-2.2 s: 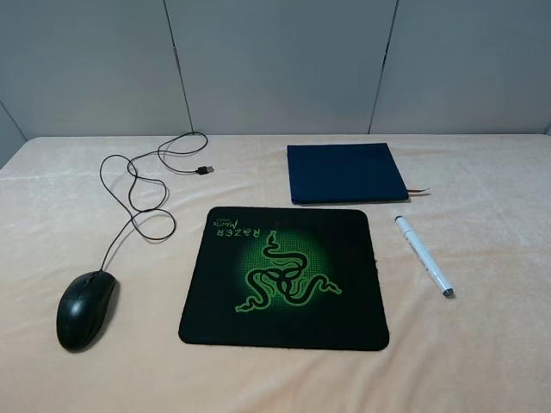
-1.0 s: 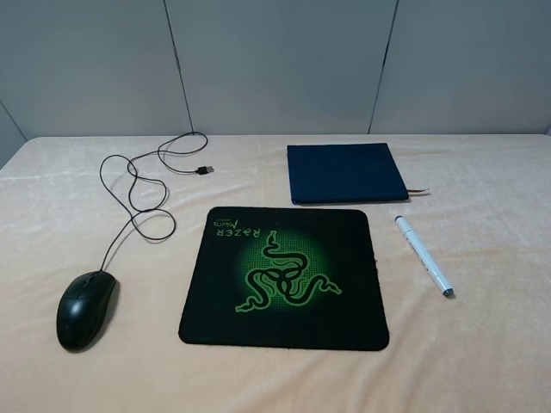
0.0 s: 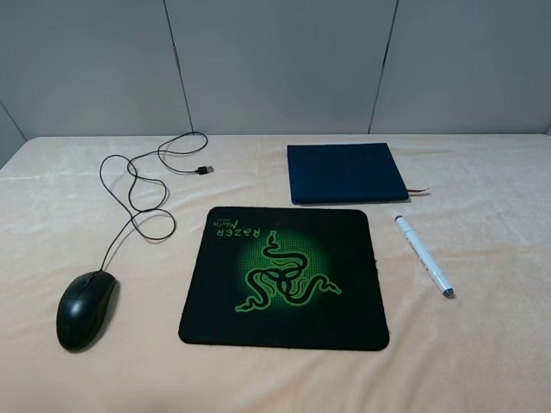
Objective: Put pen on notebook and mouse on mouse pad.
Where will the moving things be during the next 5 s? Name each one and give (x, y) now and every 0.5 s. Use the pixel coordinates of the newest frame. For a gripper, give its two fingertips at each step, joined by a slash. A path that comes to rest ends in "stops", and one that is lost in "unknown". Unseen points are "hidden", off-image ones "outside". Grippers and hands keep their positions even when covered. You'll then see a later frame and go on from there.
black wired mouse: (85, 311) (85, 311) (85, 311) (85, 311) (85, 311) (84, 308) (74, 276) (99, 260) (165, 255) (238, 250) (269, 251)
left gripper: outside outside (13, 292)/(94, 286) (31, 305)/(104, 299) (49, 319)/(114, 313) (57, 316)/(107, 310) (49, 283)/(98, 276) (75, 265)/(125, 260) (141, 261)/(189, 257) (217, 253)/(260, 252) (247, 250)/(292, 252)

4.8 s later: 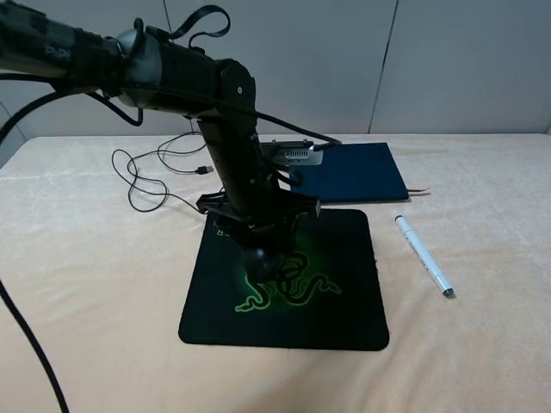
left gripper: (247, 250)/(288, 251) (246, 250)/(296, 252) (241, 250)/(306, 252) (222, 224)/(290, 231) (164, 190)/(241, 206) (79, 168)/(160, 192) (11, 283)/(31, 275) outside outside outside outside

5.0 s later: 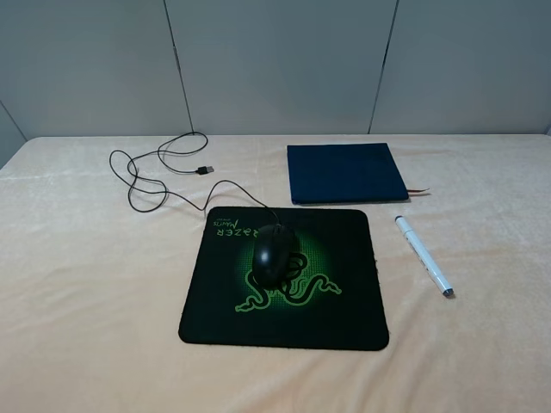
right gripper: outside outside outside outside outside (462, 219)/(538, 203) (424, 226)/(490, 207) (405, 238)/(465, 219) (393, 253)/(450, 234) (389, 248)/(444, 228) (387, 252)/(441, 233)

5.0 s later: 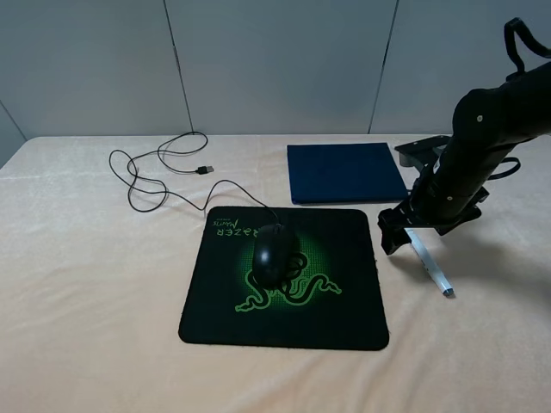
white marker pen: (424, 256) (424, 256) (423, 256) (419, 260) (422, 254) (428, 220) (405, 156) (383, 151) (363, 159) (351, 166) (352, 170)
right gripper: (387, 253)/(441, 234) (386, 256)/(438, 239) (393, 260)/(429, 248) (406, 257)/(416, 252) (409, 251)/(419, 246) (414, 218)/(426, 213) (392, 154)/(404, 149) (372, 149)/(383, 145) (353, 156)/(364, 153) (341, 162)/(355, 159) (335, 163)/(363, 158)

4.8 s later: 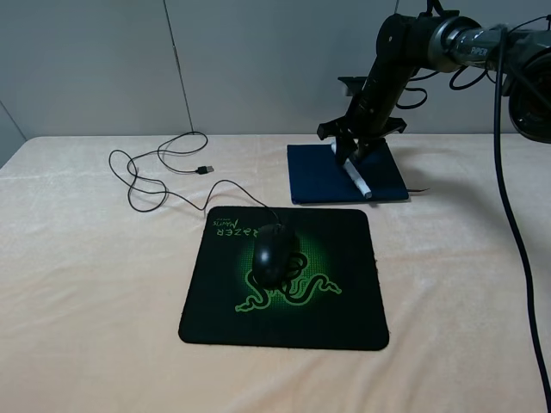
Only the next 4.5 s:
right gripper: (339, 164)/(358, 160) (329, 162)/(371, 156) (330, 114)/(381, 109) (357, 71)/(417, 69) (431, 114)/(483, 110) (513, 176)/(549, 168) outside outside outside outside

